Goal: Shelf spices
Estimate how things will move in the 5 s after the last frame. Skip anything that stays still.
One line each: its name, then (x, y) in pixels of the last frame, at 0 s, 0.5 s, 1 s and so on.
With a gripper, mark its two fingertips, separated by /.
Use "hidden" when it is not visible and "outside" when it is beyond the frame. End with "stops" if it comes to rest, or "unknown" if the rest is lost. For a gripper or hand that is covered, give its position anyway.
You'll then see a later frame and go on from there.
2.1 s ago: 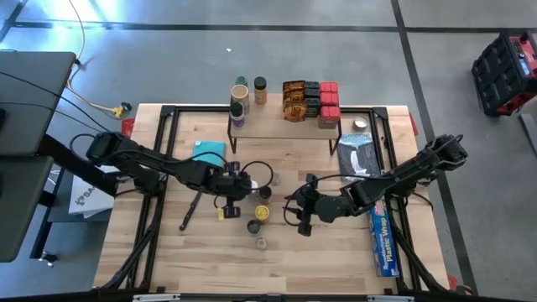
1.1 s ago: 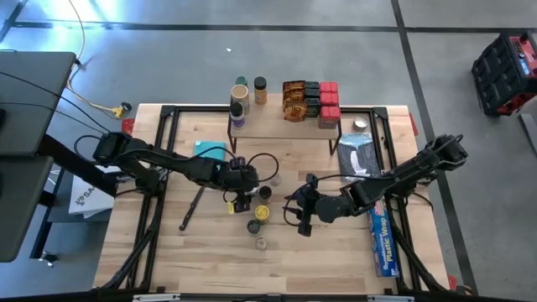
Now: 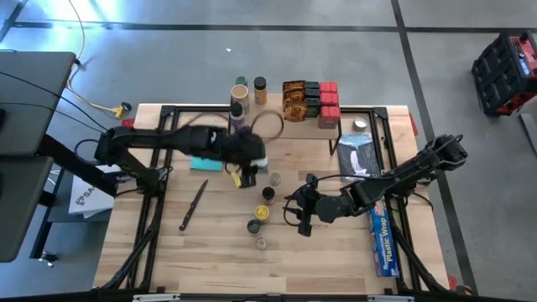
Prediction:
white-capped spice bottle: (260, 163) (259, 126) (259, 118) (259, 115) (259, 111) (259, 107) stops
robot's left gripper: (262, 153)/(263, 165) (257, 109)/(260, 120) (260, 110)/(262, 121) (257, 103)/(259, 118) (255, 93)/(258, 108) (255, 87)/(258, 103) (252, 83)/(255, 99) (249, 98)/(253, 115) (255, 174)/(258, 192) (269, 183)/(276, 198) (268, 186)/(274, 200)

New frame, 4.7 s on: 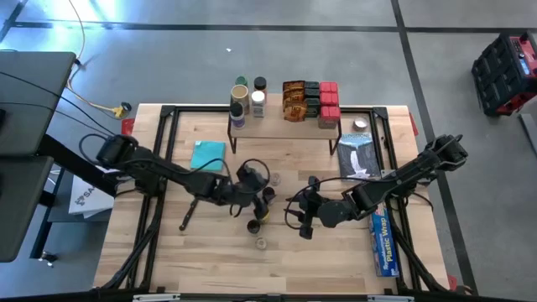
black-capped brown spice bottle: (268, 196) (268, 196) (268, 195) (267, 168) (262, 141) (255, 117) stops
robot's left gripper: (269, 182)/(276, 195) (268, 185)/(273, 198) (269, 187)/(272, 197) (266, 173)/(270, 183) (261, 118)/(267, 127) (251, 103)/(259, 113) (251, 102)/(259, 112) (258, 127)/(263, 141) (254, 177)/(259, 190) (240, 189)/(247, 201) (228, 187)/(236, 198)
robot's right gripper: (284, 209)/(285, 200) (284, 209)/(286, 200) (284, 209)/(286, 200) (287, 211)/(289, 202) (288, 210)/(290, 201) (288, 210)/(290, 201) (288, 210)/(290, 202) (293, 210)/(295, 201) (287, 208)/(289, 200) (275, 200)/(276, 192) (262, 224)/(259, 206)

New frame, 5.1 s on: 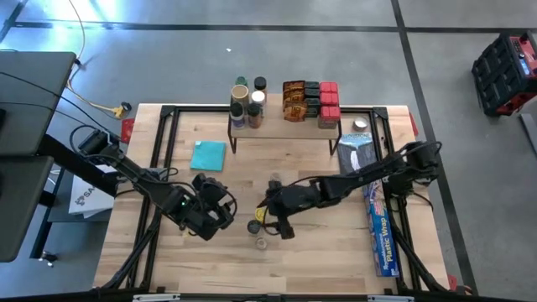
yellow-lidded spice jar: (262, 215) (262, 216) (262, 217) (266, 197) (269, 148) (269, 119) (269, 115) stops
robot's right gripper: (261, 225)/(257, 208) (260, 223)/(256, 207) (258, 226)/(255, 211) (260, 213)/(258, 200) (265, 143)/(267, 130) (266, 119)/(269, 108) (266, 114)/(271, 101) (264, 113)/(268, 99) (268, 104)/(270, 98) (268, 109)/(268, 109) (271, 107)/(271, 107)

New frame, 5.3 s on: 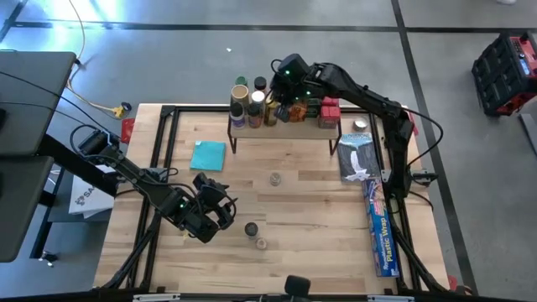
yellow-lidded spice jar: (271, 112) (273, 126) (273, 133) (274, 133) (274, 133) (274, 133) (274, 133) (277, 134) (279, 136) (282, 149) (282, 167)
robot's left gripper: (230, 186)/(237, 198) (230, 186)/(237, 198) (231, 186)/(238, 198) (247, 171)/(255, 183) (252, 147)/(258, 158) (254, 140)/(256, 145) (259, 139)/(263, 148) (263, 137)/(266, 144) (267, 140)/(268, 141) (269, 145)/(269, 145) (272, 162)/(272, 162)
robot's right gripper: (275, 102)/(275, 102) (274, 101)/(274, 101) (275, 114)/(275, 114) (293, 172)/(293, 172) (281, 168)/(282, 166) (275, 146)/(275, 145) (275, 158)/(275, 157) (282, 162)/(282, 161) (282, 163)/(283, 163) (284, 165)/(284, 164) (296, 176)/(297, 176)

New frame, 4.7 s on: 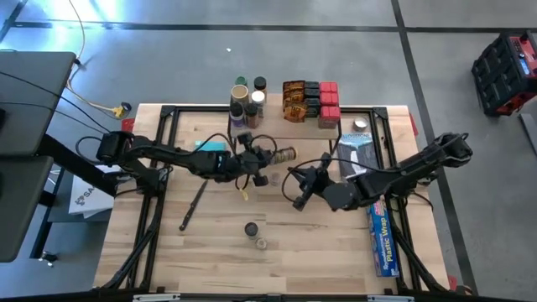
yellow-lidded spice jar: (281, 156) (283, 174) (279, 186) (273, 189) (258, 199) (249, 206) (249, 204) (252, 209) (253, 208) (255, 203) (259, 195)
robot's left gripper: (270, 150)/(270, 150) (271, 170)/(271, 170) (262, 186)/(262, 186) (258, 180)/(258, 180) (260, 176)/(260, 176) (248, 191)/(248, 191) (228, 198)/(231, 210) (242, 195)/(240, 213) (251, 200)/(248, 217) (247, 197)/(244, 209) (246, 179)/(242, 191)
robot's right gripper: (288, 168)/(288, 168) (307, 189)/(307, 188) (303, 210)/(307, 200) (294, 195)/(291, 183) (286, 185)/(283, 174) (283, 201)/(283, 188) (286, 206)/(287, 193) (286, 207)/(287, 193) (286, 207)/(287, 194) (288, 206)/(289, 193) (291, 208)/(294, 195)

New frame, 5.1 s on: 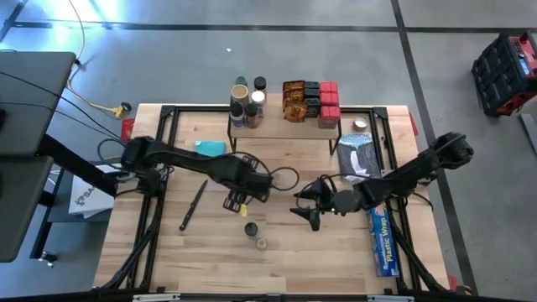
yellow-lidded spice jar: (260, 194) hidden hidden hidden (259, 206) (259, 206) (262, 196) (268, 170) (273, 132) (273, 113) (273, 112)
robot's left gripper: (248, 180)/(243, 192) (257, 186)/(251, 198) (261, 194)/(255, 207) (261, 197)/(255, 211) (254, 193)/(249, 208) (262, 196)/(258, 212) (261, 198)/(259, 211) (265, 176)/(264, 189) (269, 119)/(271, 132) (270, 105)/(273, 117) (270, 103)/(272, 116)
robot's right gripper: (290, 209)/(293, 196) (278, 209)/(280, 205) (270, 210)/(271, 207) (272, 211)/(274, 208) (288, 210)/(290, 207) stops

